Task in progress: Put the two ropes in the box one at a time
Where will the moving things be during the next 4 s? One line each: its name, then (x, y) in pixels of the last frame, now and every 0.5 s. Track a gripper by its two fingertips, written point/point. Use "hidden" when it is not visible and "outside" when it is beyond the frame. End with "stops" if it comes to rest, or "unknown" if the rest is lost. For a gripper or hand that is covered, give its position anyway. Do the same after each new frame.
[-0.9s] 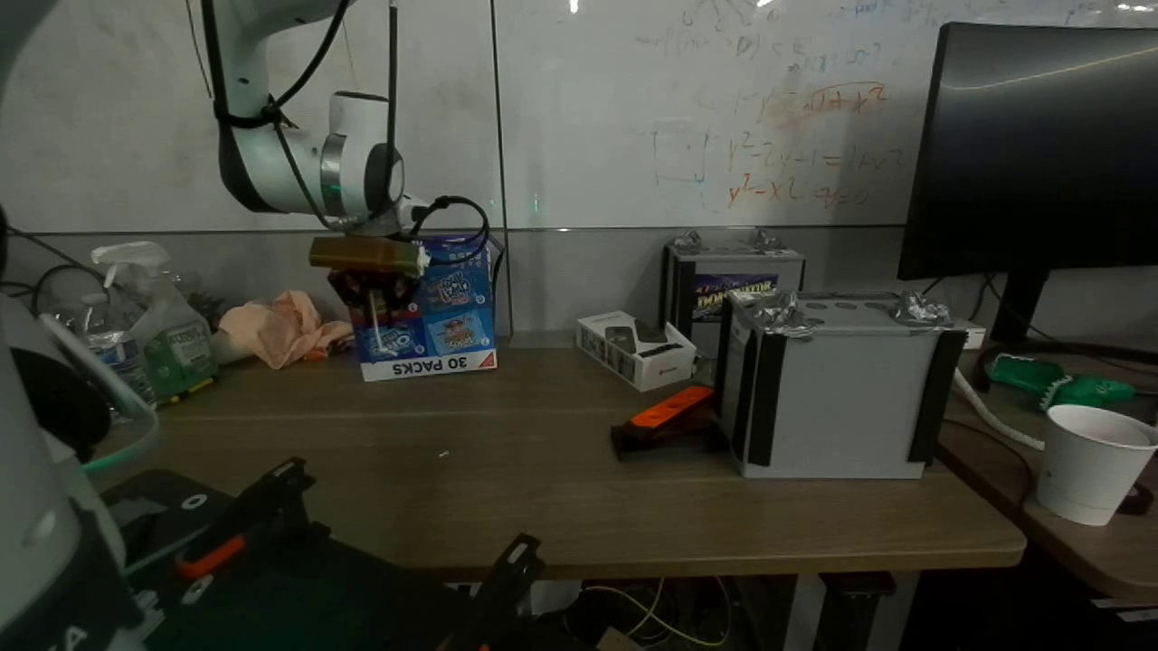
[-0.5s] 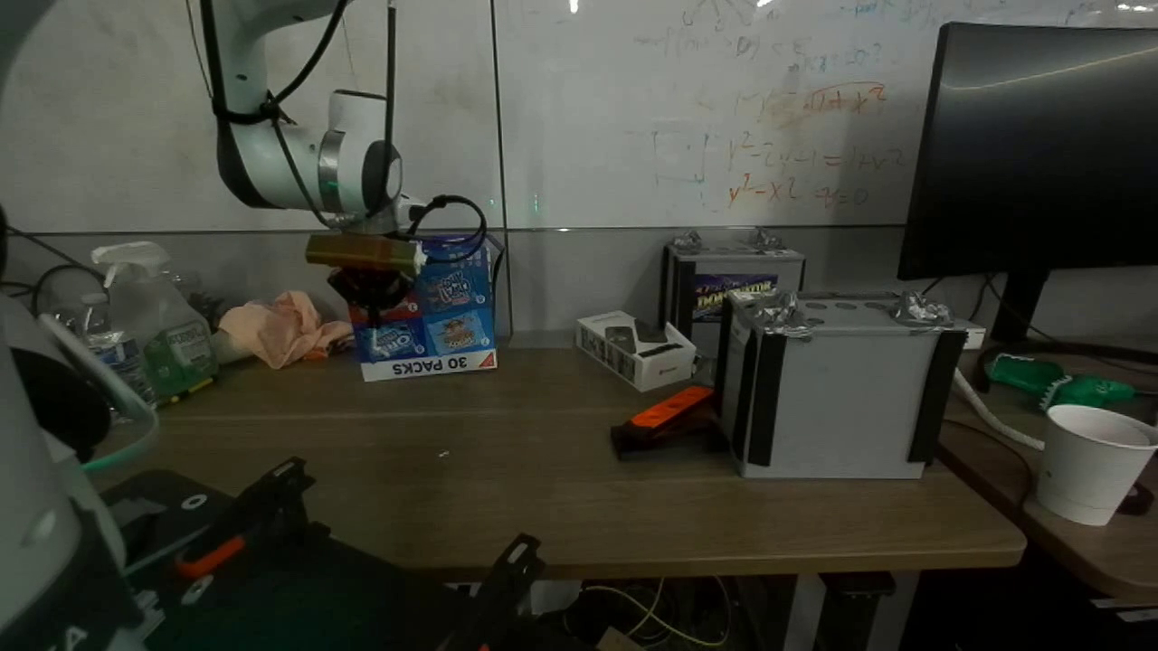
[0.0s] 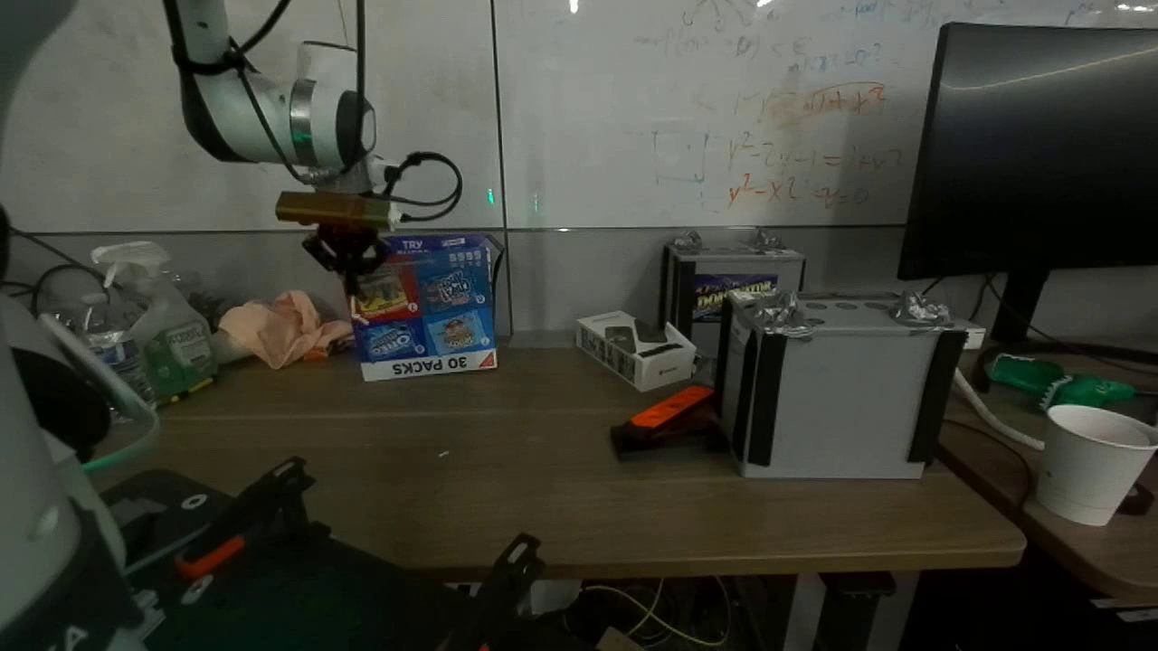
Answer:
white rope: (360, 320) (334, 248) (367, 203) (396, 233) hidden hidden hidden hidden hidden
gripper: (357, 295)/(355, 295) (317, 221)/(314, 221) (365, 172)/(362, 172) (412, 213)/(409, 213) (426, 245)/(410, 247) (443, 204)/(399, 217) (441, 144)/(383, 159) (436, 116)/(359, 115) (491, 24)/(395, 47)

